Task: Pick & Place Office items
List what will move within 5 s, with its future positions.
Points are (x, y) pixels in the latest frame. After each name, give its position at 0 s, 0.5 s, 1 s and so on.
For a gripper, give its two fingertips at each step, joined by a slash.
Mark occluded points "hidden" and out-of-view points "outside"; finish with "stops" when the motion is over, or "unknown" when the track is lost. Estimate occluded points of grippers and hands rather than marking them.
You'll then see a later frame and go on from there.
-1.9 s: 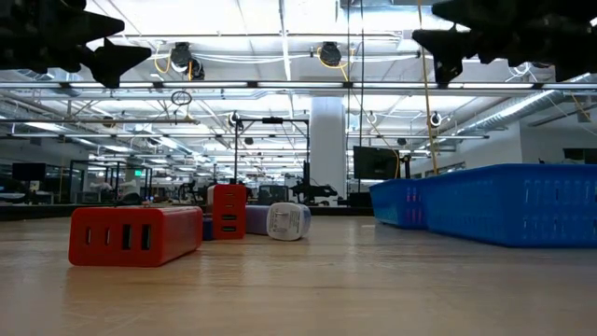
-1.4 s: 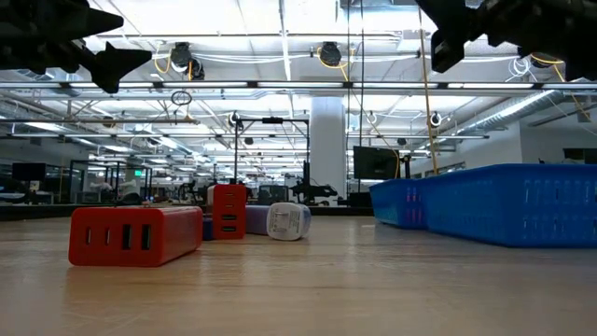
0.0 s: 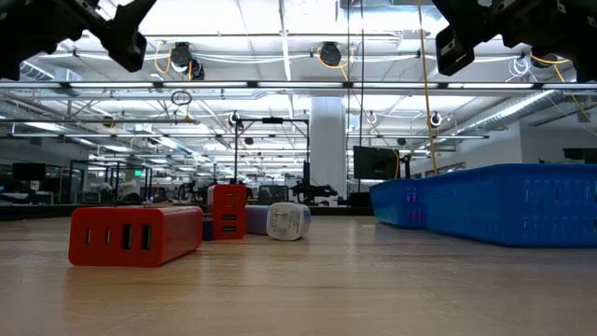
red multi-port USB charger: (227, 211) (227, 211) (227, 211) (231, 211) (234, 210) (238, 209) (241, 209) stops
light blue USB charger: (255, 219) (255, 219) (255, 219) (258, 219) (265, 219) (271, 219) stops
robot's left gripper: outside outside (227, 77)/(204, 14) (219, 187)/(217, 160) (218, 212)/(224, 207) (227, 211)/(241, 205) (205, 225)/(221, 219) (247, 174)/(263, 159) (265, 161)/(288, 143) (260, 166)/(285, 146) (252, 174)/(273, 158)
robot's right gripper: outside outside outside outside outside outside stops

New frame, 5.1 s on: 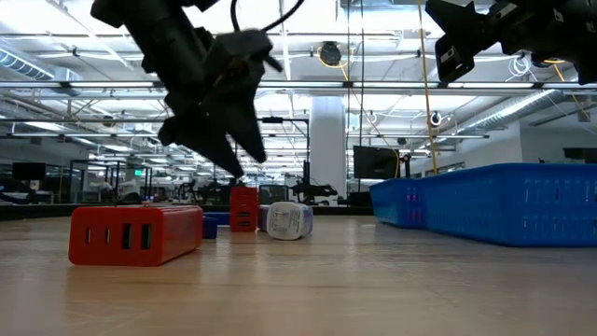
red multi-port USB charger: (243, 209) (241, 209) (238, 208) (213, 208) (187, 208) (162, 208) (156, 208) (146, 208) (145, 208) (131, 208) (129, 208)
light blue USB charger: (274, 219) (274, 219) (274, 219) (264, 219) (253, 219) (243, 219) stops
robot's left gripper: (243, 177)/(263, 164) (223, 186)/(251, 175) (232, 200)/(260, 191) (236, 224)/(263, 217) (196, 206)/(220, 199) (164, 211)/(190, 208) (155, 209)/(182, 204) (135, 207)/(168, 205) (134, 208)/(166, 205) (125, 208)/(149, 206) (126, 209)/(152, 205)
robot's right gripper: outside/(430, 1) outside/(430, 4) outside/(428, 5) outside/(424, 12) stops

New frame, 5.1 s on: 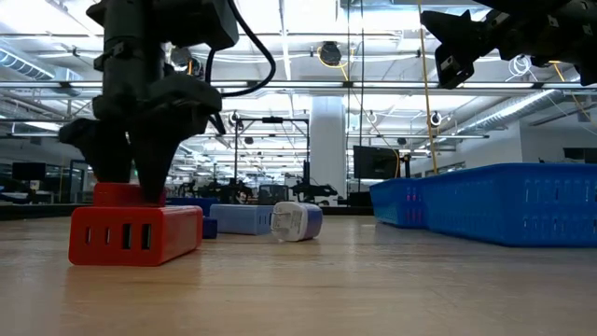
red multi-port USB charger: (129, 208) (129, 208) (130, 208) (139, 202) (194, 157) (298, 53) (319, 68) (320, 70) (335, 75) (350, 81) (365, 86)
robot's left gripper: (114, 209)/(145, 204) (97, 216)/(133, 214) (102, 216)/(132, 214) (101, 216)/(120, 215) (175, 164)/(185, 157) (293, 76)/(294, 66) (315, 87)/(318, 77) (314, 89)/(317, 79) (314, 89)/(317, 79) (310, 80)/(316, 54) (298, 44)/(292, 7)
robot's right gripper: outside/(424, 13) outside/(424, 13) outside/(424, 13) outside/(424, 13) outside/(424, 15) (398, 23)/(386, 42) (359, 26)/(343, 47) (340, 57)/(328, 73) (332, 56)/(326, 70) (343, 57)/(337, 67) (380, 76)/(376, 85)

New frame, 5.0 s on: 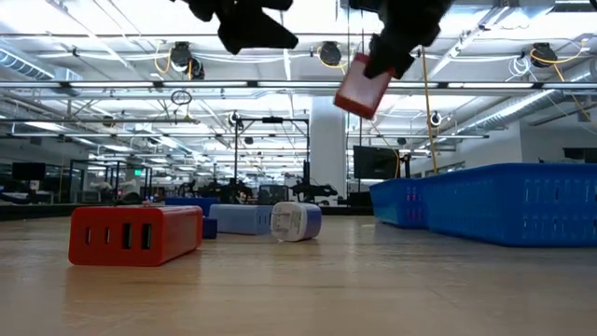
red multi-port USB charger: (365, 86) (401, 120) (428, 152) (428, 158) (436, 174) hidden hidden hidden hidden hidden hidden
robot's left gripper: (298, 44)/(292, 7) (294, 87)/(299, 57) (300, 79)/(306, 44) stops
robot's right gripper: (380, 76)/(376, 85) (419, 119)/(428, 120) (427, 144)/(438, 144) (430, 151)/(442, 151) (439, 163)/(452, 161) (437, 172)/(449, 170) (428, 179)/(441, 177) (417, 180)/(438, 177) (409, 150)/(428, 153) (397, 61)/(409, 70) (398, 30)/(407, 35)

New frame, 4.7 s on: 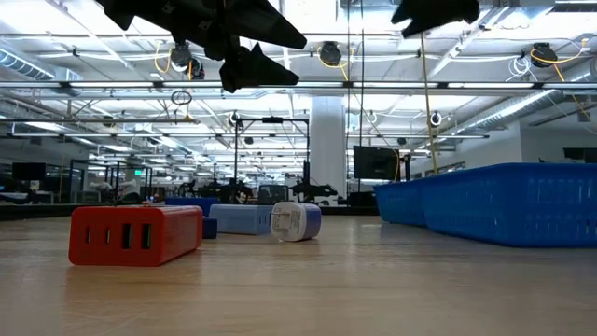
red multi-port USB charger: (136, 235) (136, 235) (136, 235) (136, 235) (136, 235) (136, 235) (136, 235) (136, 235) (134, 235) (132, 235) (261, 110)
robot's left gripper: (300, 79)/(306, 44) (300, 78)/(306, 45) (307, 63)/(314, 22) (307, 63)/(316, 20) (261, 71)/outside (143, 80)/outside (109, 191)/(166, 191) (85, 222)/(174, 214) (101, 247)/(175, 247) (109, 248)/(155, 250) outside
robot's right gripper: (397, 22)/(405, 33) (402, 22)/(404, 31) (458, 16)/(450, 32) (489, 1)/(471, 19) (492, 6)/(474, 24) (492, 10)/(474, 28) (494, 15)/(476, 37) (492, 25)/(474, 47) (492, 26)/(473, 48) (492, 27)/(473, 49) (491, 31)/(473, 53)

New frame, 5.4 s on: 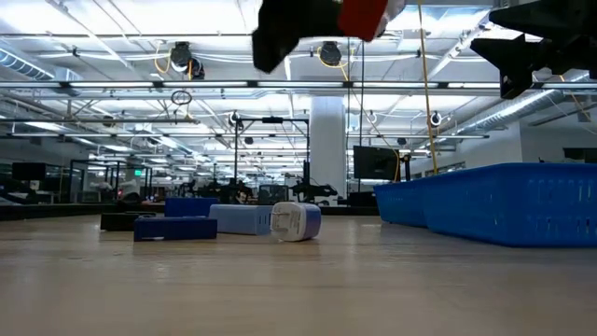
red multi-port USB charger: (365, 10) (265, 53) (206, 81) (207, 87) (234, 88) (237, 89) (233, 89) (241, 51) (259, 57) (270, 77) (271, 58)
robot's left gripper: (382, 19)/outside (248, 89)/(251, 64) (209, 99)/(207, 76) (219, 102)/(212, 83) (246, 98)/(240, 83) (268, 121)/(261, 101) (247, 111)/(229, 73) (247, 77)/(232, 31) (264, 82)/(255, 38) (277, 92)/(266, 46) (277, 80)/(266, 33)
robot's right gripper: (491, 33)/(473, 54) (481, 64)/(467, 84) (460, 48)/(451, 71) (382, 64)/(386, 80) (323, 97)/(328, 111) (305, 88)/(306, 96) (298, 83)/(287, 80) (294, 49)/(280, 50) (293, 47)/(279, 47) (299, 54)/(283, 54) (298, 49)/(283, 49)

